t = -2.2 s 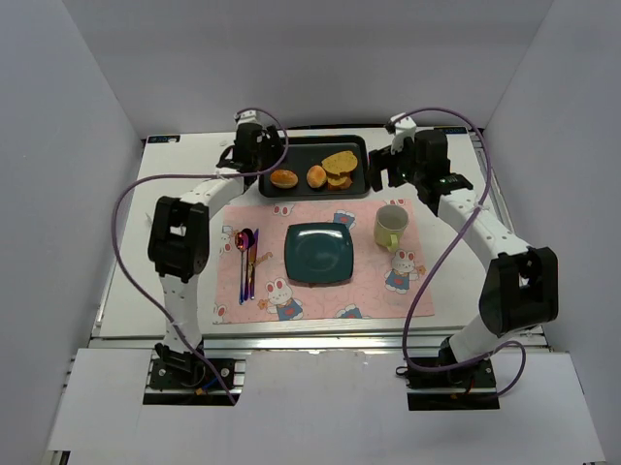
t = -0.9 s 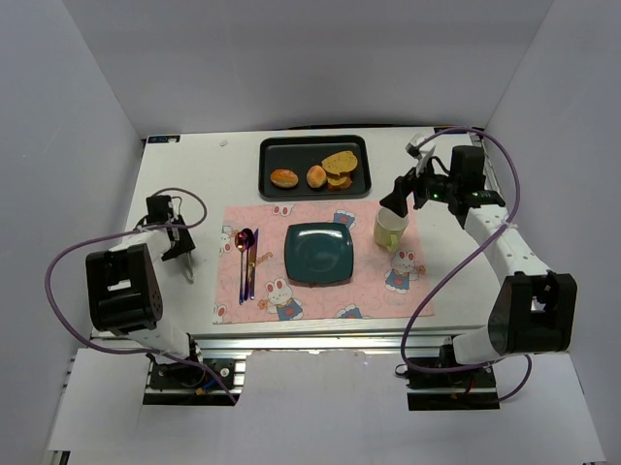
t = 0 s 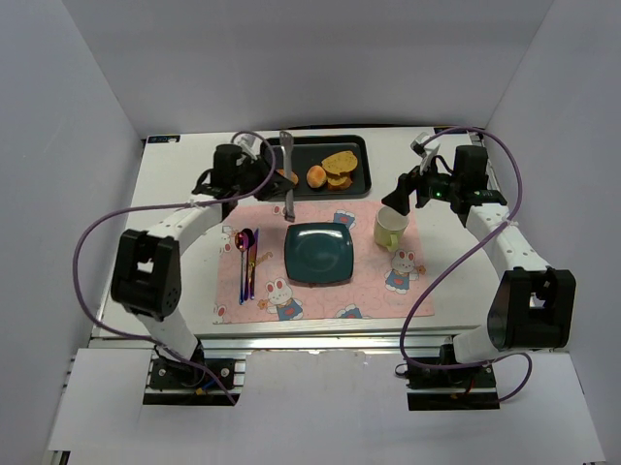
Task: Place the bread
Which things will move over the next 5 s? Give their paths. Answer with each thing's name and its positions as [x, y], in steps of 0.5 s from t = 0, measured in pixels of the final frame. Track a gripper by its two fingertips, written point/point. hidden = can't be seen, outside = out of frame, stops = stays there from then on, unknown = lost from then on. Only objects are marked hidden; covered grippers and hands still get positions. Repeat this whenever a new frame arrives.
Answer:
metal tongs: [288, 176] [310, 186] [321, 190] [326, 193] [327, 193] [326, 192] [324, 189] [322, 187] stops
robot's left gripper: [293, 187]/[294, 186] [327, 196]/[331, 192] [326, 201]/[331, 193] [326, 204]/[332, 193] [329, 205]/[333, 195] [328, 199]/[331, 188] [325, 194]/[327, 184] stops

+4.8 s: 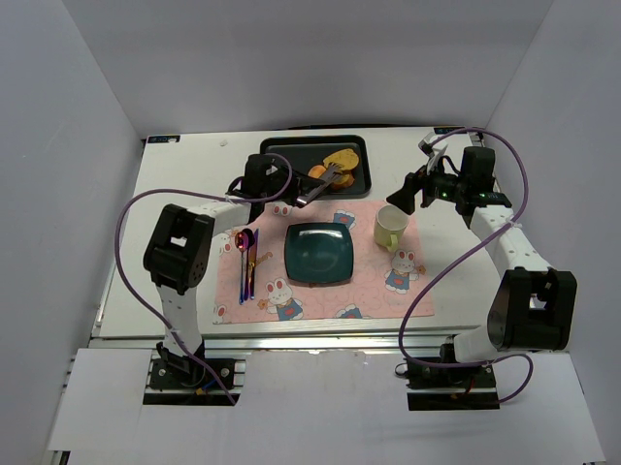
metal tongs: [319, 186] [319, 185] [317, 180] [297, 233] [287, 272] [273, 265] [275, 207] [287, 190] [297, 181] [299, 181] [302, 183]
large bread slice: [342, 160] [343, 155] [346, 145] [338, 197] [325, 241] stops
robot's left gripper: [322, 193]/[324, 183] [324, 190]/[325, 184] [324, 184]/[325, 180] [297, 241]/[299, 238] [284, 282]/[290, 276] [269, 274]/[276, 267] [278, 206]/[281, 204] [294, 186]/[303, 186] [289, 185]/[301, 187] [289, 186]/[303, 187] [291, 189]/[306, 190]

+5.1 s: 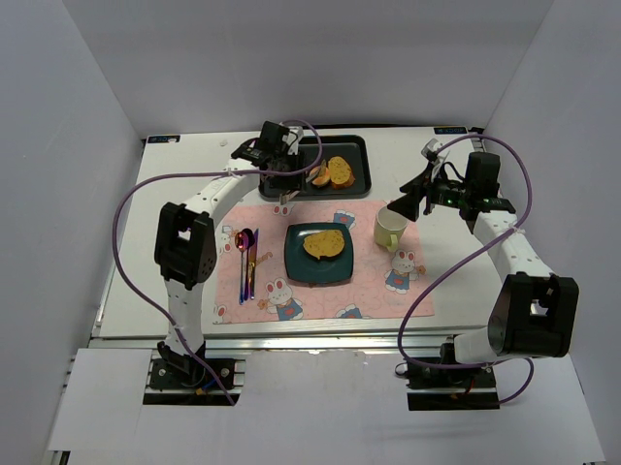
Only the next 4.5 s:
metal tongs: [303, 183] [304, 183] [304, 186] [302, 187] [293, 203] [285, 242] [291, 254] [283, 237] [222, 218] [196, 229]
round bread roll: [320, 176] [319, 176] [319, 176] [318, 175] [316, 187] [315, 224] [319, 241] stops
robot's left gripper: [292, 188]/[306, 189] [291, 191]/[306, 190] [294, 192]/[308, 190] [301, 191]/[301, 191] [286, 217]/[288, 217] [283, 261]/[285, 261] [282, 264]/[293, 261] [278, 242]/[286, 241] [209, 232]/[210, 232] [193, 239]/[203, 240]
robot's right gripper: [388, 204]/[399, 189] [387, 204]/[399, 189] [387, 205]/[399, 189] [387, 205]/[399, 189] [388, 205]/[399, 189] [386, 207]/[398, 191] [386, 208]/[398, 192] [386, 208]/[398, 192] [370, 224]/[377, 202] [359, 239]/[365, 212]

